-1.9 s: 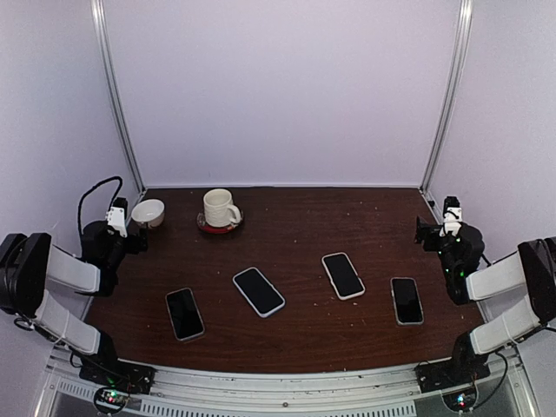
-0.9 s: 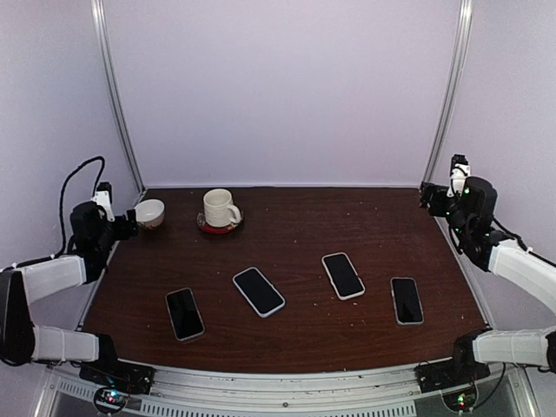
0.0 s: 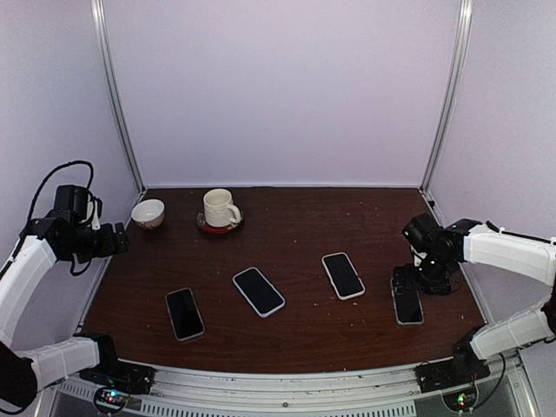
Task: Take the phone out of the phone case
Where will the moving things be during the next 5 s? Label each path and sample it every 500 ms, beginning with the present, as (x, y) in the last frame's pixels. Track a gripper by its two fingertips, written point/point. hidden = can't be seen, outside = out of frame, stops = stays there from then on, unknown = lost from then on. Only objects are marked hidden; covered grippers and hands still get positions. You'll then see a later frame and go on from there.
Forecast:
black phone in clear case: (407, 301) (407, 301) (406, 301) (406, 301) (389, 276) (365, 259) (342, 249) (335, 255) (336, 255) (330, 241) (330, 202)
robot's left gripper: (98, 250)/(128, 242) (102, 253)/(131, 245) (104, 255)/(134, 248) (105, 256)/(135, 249) (137, 247)/(162, 244) (216, 227)/(236, 230) (285, 230)/(308, 233) (302, 245)/(319, 247) (318, 248)/(320, 248) (304, 233)/(306, 234) (296, 186)/(298, 186)
robot's right gripper: (395, 292)/(429, 292) (388, 305)/(421, 306) (388, 309)/(421, 311) (393, 310)/(418, 311) (381, 293)/(406, 290) (357, 255)/(378, 242) (337, 279)/(355, 255) (334, 282)/(352, 255) (334, 281)/(353, 254) (352, 241)/(379, 223) (352, 228)/(351, 234)

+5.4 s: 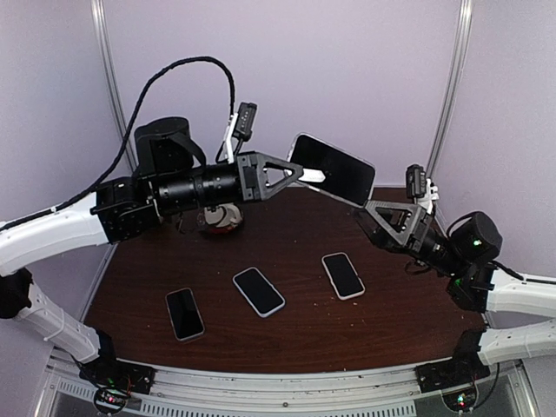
black phone in clear case: (331, 170) (332, 163) (333, 161) (328, 190) (319, 231) (310, 250) (300, 260) (291, 269) (293, 270) (292, 277) (290, 279)
robot's left gripper: (298, 170)/(300, 169) (296, 165)/(297, 164) (296, 162)/(296, 161) (256, 172)/(262, 176) (231, 199)/(223, 226) (256, 245)/(246, 270) (255, 263)/(247, 281) (253, 271)/(247, 284) (254, 277)/(247, 290) (251, 284)/(248, 291) (248, 300)/(243, 306)
robot's right gripper: (367, 203)/(353, 208) (366, 182)/(355, 185) (363, 179)/(361, 179) (354, 198)/(353, 198) (355, 235)/(355, 232) (339, 259)/(339, 254) (325, 259)/(324, 254) (322, 266)/(321, 261) (324, 266)/(323, 261) (324, 272)/(322, 266) (319, 277)/(317, 272)

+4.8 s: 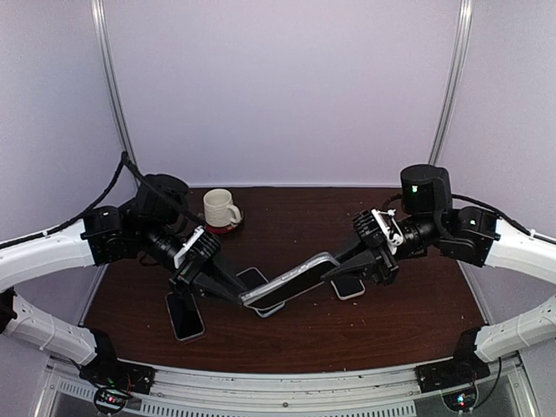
black phone in clear case: (291, 281) (288, 272) (286, 270) (286, 267) (294, 241) (294, 206) (290, 197) (283, 197) (283, 200) (290, 214) (290, 215)
robot's left gripper: (248, 297)/(244, 303) (247, 300)/(242, 305) (242, 280)/(239, 283) (246, 251)/(241, 260) (240, 233)/(230, 261) (242, 209)/(236, 234) (239, 206)/(232, 228) (243, 208)/(239, 220) (246, 212)/(246, 214) (250, 218)/(249, 220) (250, 218)/(247, 229)
robot's right gripper: (321, 275)/(319, 270) (320, 275)/(317, 270) (318, 257)/(315, 252) (316, 260)/(313, 255) (325, 241)/(324, 236) (331, 210)/(330, 205) (324, 202)/(323, 198) (315, 206)/(315, 202) (311, 218)/(311, 192) (315, 222)/(316, 207) (314, 222)/(314, 218)

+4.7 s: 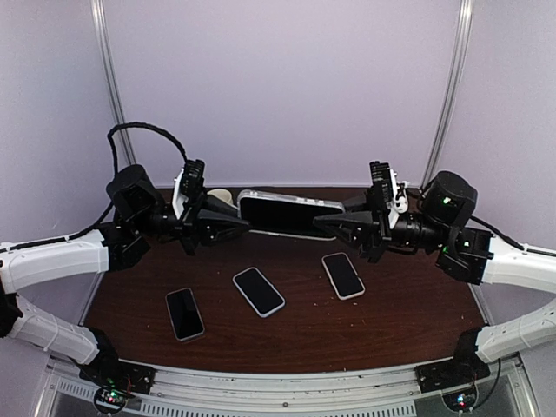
black phone in clear case: (290, 215) (291, 215) (291, 215) (289, 215) (288, 215) (279, 221) (269, 229) (268, 229) (271, 227) (273, 229) (274, 232)
robot's left gripper: (251, 219)/(250, 221) (244, 216)/(238, 236) (240, 219)/(232, 237) (240, 223)/(235, 232) (239, 223)/(236, 228) (231, 229)/(229, 233) (220, 239)/(217, 244) (213, 254)/(212, 256) (225, 241)/(219, 251) (237, 230)/(230, 243) (241, 225)/(231, 241)
robot's right gripper: (315, 220)/(315, 215) (316, 223)/(315, 219) (319, 216)/(318, 212) (315, 216)/(315, 212) (315, 216)/(314, 212) (308, 220)/(306, 217) (298, 225)/(297, 222) (292, 234)/(290, 231) (299, 227)/(298, 224) (296, 233)/(296, 230) (302, 232)/(302, 229)

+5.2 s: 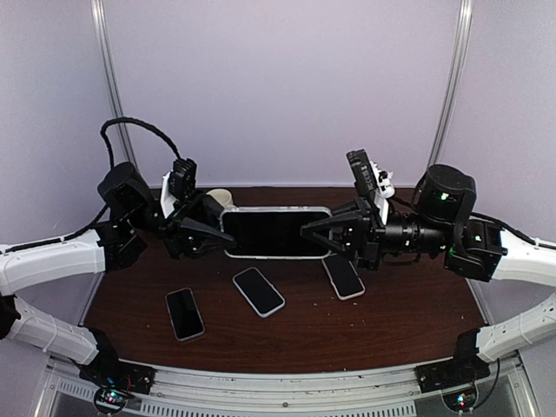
black phone in clear case: (275, 233) (284, 215) (289, 209) (287, 214) (272, 210) (258, 208) (252, 215) (252, 224) (273, 250) (308, 256) (303, 269)
robot's left gripper: (245, 226)/(236, 239) (246, 224)/(237, 236) (246, 224)/(237, 235) (242, 227)/(240, 230) (223, 222)/(220, 225) (210, 227)/(206, 231) (203, 240)/(200, 243) (211, 238)/(211, 238) (249, 200)/(249, 209) (223, 193)/(221, 219) (230, 230)/(219, 262)
robot's right gripper: (302, 229)/(303, 226) (313, 208)/(313, 206) (316, 212)/(316, 209) (315, 215)/(314, 212) (300, 206)/(299, 204) (288, 206)/(287, 206) (282, 213)/(280, 213) (285, 208)/(283, 208) (280, 277)/(280, 276) (339, 252)/(338, 248) (327, 263)/(326, 258)

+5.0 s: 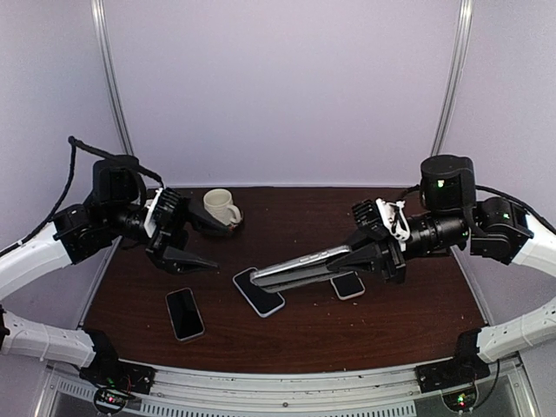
black phone in clear case: (303, 269) (297, 273) (295, 276) (292, 279) (286, 285) (274, 298) (272, 303) (273, 303) (273, 300) (273, 294) (273, 289)
robot's left gripper: (231, 233)/(220, 265) (247, 268)/(234, 293) (252, 279)/(243, 296) (251, 285)/(248, 290) (244, 296)/(240, 301) (233, 311)/(229, 316) (230, 316)/(226, 321) (232, 315)/(228, 320) (231, 310)/(229, 315) (230, 303)/(228, 308) (229, 295)/(228, 299)
robot's right gripper: (327, 263)/(326, 259) (321, 267)/(320, 262) (318, 266)/(317, 261) (316, 270)/(314, 265) (308, 279)/(306, 275) (297, 291)/(294, 286) (293, 294)/(291, 290) (293, 295)/(291, 291) (289, 293)/(288, 289) (288, 290)/(286, 286) (287, 285)/(285, 281)

